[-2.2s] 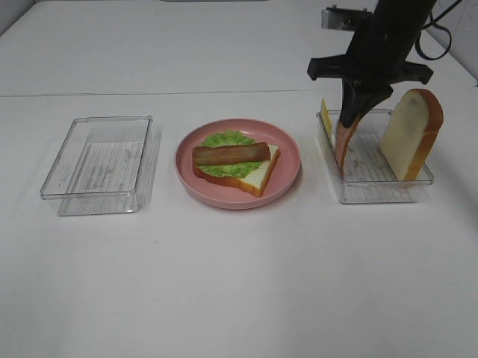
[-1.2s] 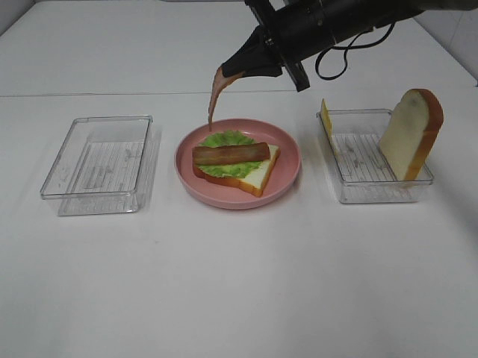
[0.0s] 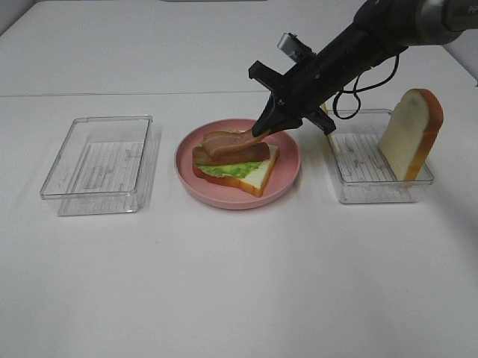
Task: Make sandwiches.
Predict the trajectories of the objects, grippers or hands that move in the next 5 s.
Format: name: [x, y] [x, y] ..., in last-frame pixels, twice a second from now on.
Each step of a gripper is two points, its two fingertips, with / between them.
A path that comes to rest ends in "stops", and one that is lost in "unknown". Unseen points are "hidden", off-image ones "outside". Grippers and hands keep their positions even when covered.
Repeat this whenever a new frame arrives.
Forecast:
bacon strip: [233, 144] [243, 149] [243, 149] [248, 153] stops
black gripper: [253, 133]/[258, 136] [244, 128]/[273, 139] [238, 118]/[274, 139] [258, 105]/[299, 119] [290, 99]/[334, 103] [305, 97]/[349, 95] [313, 116]/[351, 111] [318, 119]/[350, 114] [320, 119]/[350, 113] [320, 119]/[350, 113] [321, 127]/[345, 122]

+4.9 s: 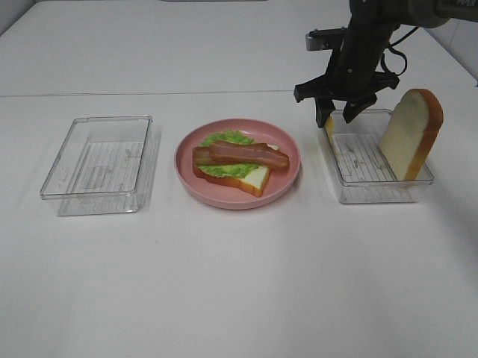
yellow cheese slice: [330, 127] [332, 128] [332, 128] [333, 129] [333, 130] [326, 109] [272, 97] [237, 104] [220, 138] [232, 152] [238, 154]
black gripper: [321, 127]/[347, 122] [322, 127]/[329, 122] [322, 127]/[329, 122] [325, 125]/[332, 121] [329, 123]/[334, 120] [320, 96]/[325, 93] [267, 83]/[272, 82] [233, 88]/[238, 90] [218, 119]/[222, 121] [237, 137]/[244, 138] [233, 130]/[266, 139]

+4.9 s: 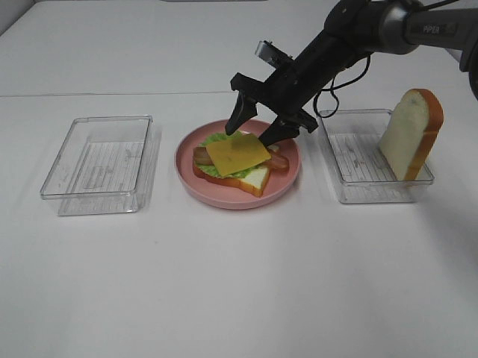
white bread slice: [411, 134] [411, 134] [411, 134] [411, 134] [411, 134] [409, 134] [392, 127] [353, 109] [313, 92] [275, 92] [233, 103]
black gripper: [228, 134]/[261, 144] [264, 101]/[302, 105] [330, 70]/[375, 66] [389, 51]/[437, 55] [404, 95]/[450, 100] [407, 106]/[438, 106] [396, 106]/[416, 104] [364, 86]/[381, 90] [332, 66]/[346, 77] [298, 69]/[311, 83] [255, 87]/[267, 101]

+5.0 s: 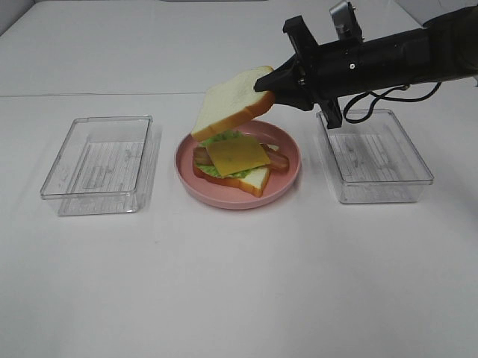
white bread slice: [233, 103] [232, 121] [232, 128] [227, 124] [228, 133] [233, 138] [235, 143] [236, 148] stops
black gripper: [255, 87]/[267, 101] [253, 106]/[266, 119] [252, 112]/[265, 125] [248, 109]/[260, 124] [247, 118]/[260, 134] [243, 113]/[268, 143] [247, 123]/[278, 157] [293, 132]/[338, 152] [368, 129]/[429, 133] outside outside

